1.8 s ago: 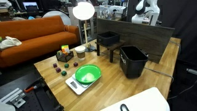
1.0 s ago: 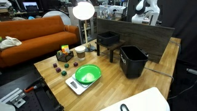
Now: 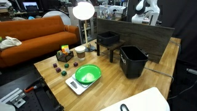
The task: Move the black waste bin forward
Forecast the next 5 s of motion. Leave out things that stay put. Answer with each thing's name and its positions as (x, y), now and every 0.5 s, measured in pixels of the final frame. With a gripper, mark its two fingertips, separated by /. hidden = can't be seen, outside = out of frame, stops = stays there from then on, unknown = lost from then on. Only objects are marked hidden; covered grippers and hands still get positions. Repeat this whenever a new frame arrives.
black robot gripper: (75, 6)/(94, 6) (75, 6)/(94, 6) (77, 5)/(94, 4) (82, 7)/(95, 5) (83, 11)/(96, 9) (83, 15)/(96, 13) (85, 22)/(97, 20) (87, 28)/(98, 27) (88, 33)/(99, 32) (90, 34)/(101, 33) (98, 36)/(109, 35)

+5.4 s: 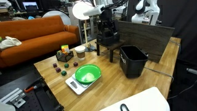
black waste bin: (134, 61) (134, 61) (134, 61) (134, 61) (134, 61) (134, 61) (134, 61) (134, 61) (134, 61) (137, 61) (138, 62)
black robot gripper: (104, 38)/(115, 37) (105, 39)/(116, 37) (107, 40)/(120, 38) (114, 43)/(129, 42) (118, 44)/(133, 43) (117, 45)/(132, 44) (114, 48)/(129, 47) (114, 51)/(128, 50) (121, 52)/(129, 51) (125, 52)/(129, 51) (126, 52)/(128, 52)

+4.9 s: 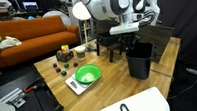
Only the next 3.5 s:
black waste bin: (140, 60) (132, 65) (124, 69) (117, 74) (112, 77) (110, 78) stops
black robot gripper: (128, 52)/(130, 51) (122, 54)/(124, 54) (116, 56)/(118, 56) (111, 59)/(112, 59) (107, 61)/(109, 61) (106, 62)/(109, 62) (104, 58)/(113, 59) (106, 44)/(117, 46)

